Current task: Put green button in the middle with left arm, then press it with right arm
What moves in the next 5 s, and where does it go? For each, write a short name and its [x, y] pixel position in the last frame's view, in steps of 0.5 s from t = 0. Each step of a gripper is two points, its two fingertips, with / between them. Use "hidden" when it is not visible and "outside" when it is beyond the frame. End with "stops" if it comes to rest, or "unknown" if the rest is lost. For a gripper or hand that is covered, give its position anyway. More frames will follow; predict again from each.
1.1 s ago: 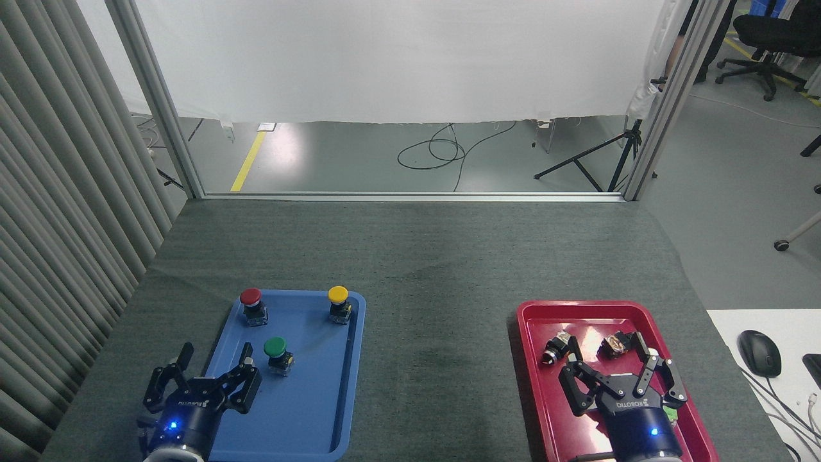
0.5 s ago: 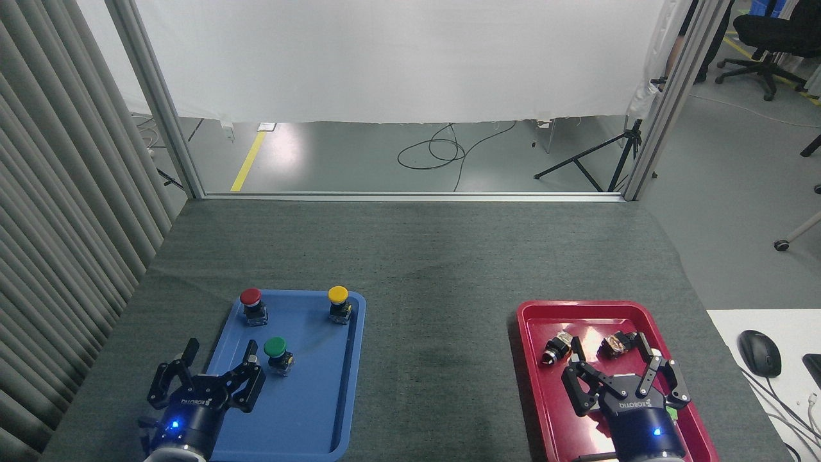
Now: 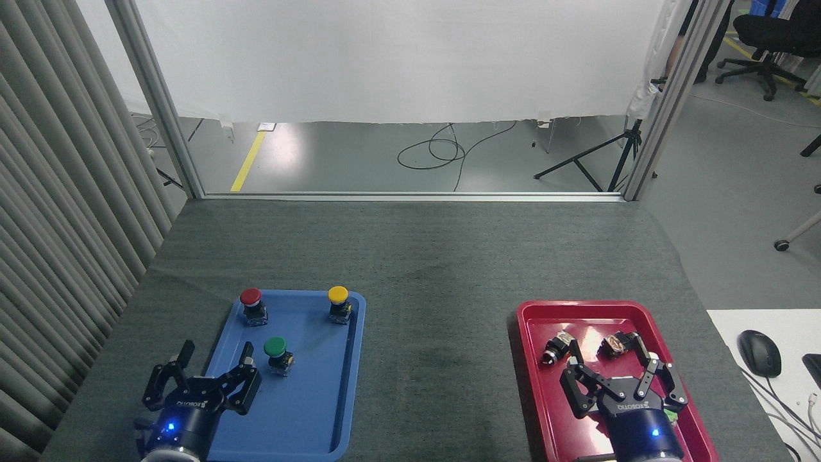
green push button: [278, 355] [278, 355] [278, 355] [278, 355] [278, 355] [278, 355] [280, 354] [406, 333] [440, 369] [445, 375] [445, 375]
robot's left gripper: [191, 337]/[245, 338] [188, 339]/[243, 341] [188, 340]/[243, 341] [194, 346]/[247, 348] [229, 352]/[277, 357] [247, 344]/[291, 350] [285, 342]/[285, 342] [413, 319]/[413, 319] [429, 350]/[467, 378] [411, 318]/[454, 345] [189, 329]/[243, 331]
robot's right gripper: [633, 337]/[574, 341] [626, 337]/[569, 341] [625, 338]/[567, 343] [624, 338]/[567, 343] [624, 339]/[567, 343] [624, 338]/[567, 343] [623, 339]/[565, 343] [621, 339]/[564, 344] [618, 344]/[562, 348] [588, 337]/[574, 339] [528, 338]/[528, 338]

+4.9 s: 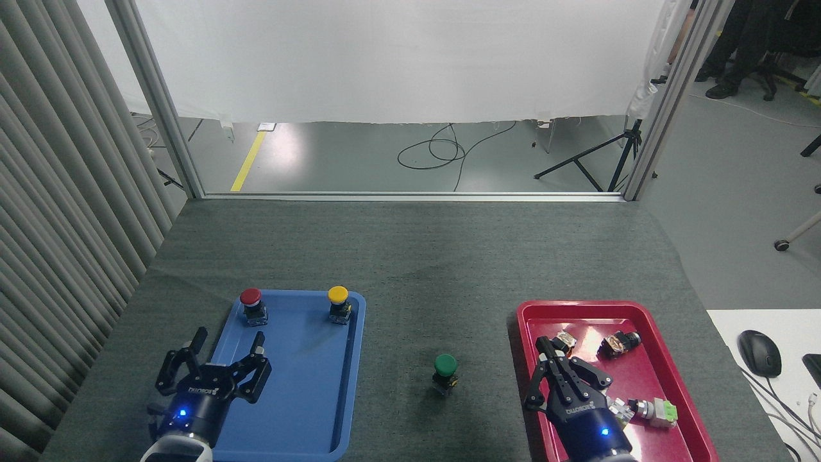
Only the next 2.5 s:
robot's left gripper: [208, 324]/[261, 328] [174, 338]/[228, 338] stops
robot's right gripper: [542, 338]/[542, 338] [477, 337]/[477, 337] [453, 362]/[453, 362] [471, 329]/[446, 338] [598, 344]/[541, 352] [639, 359]/[580, 362]

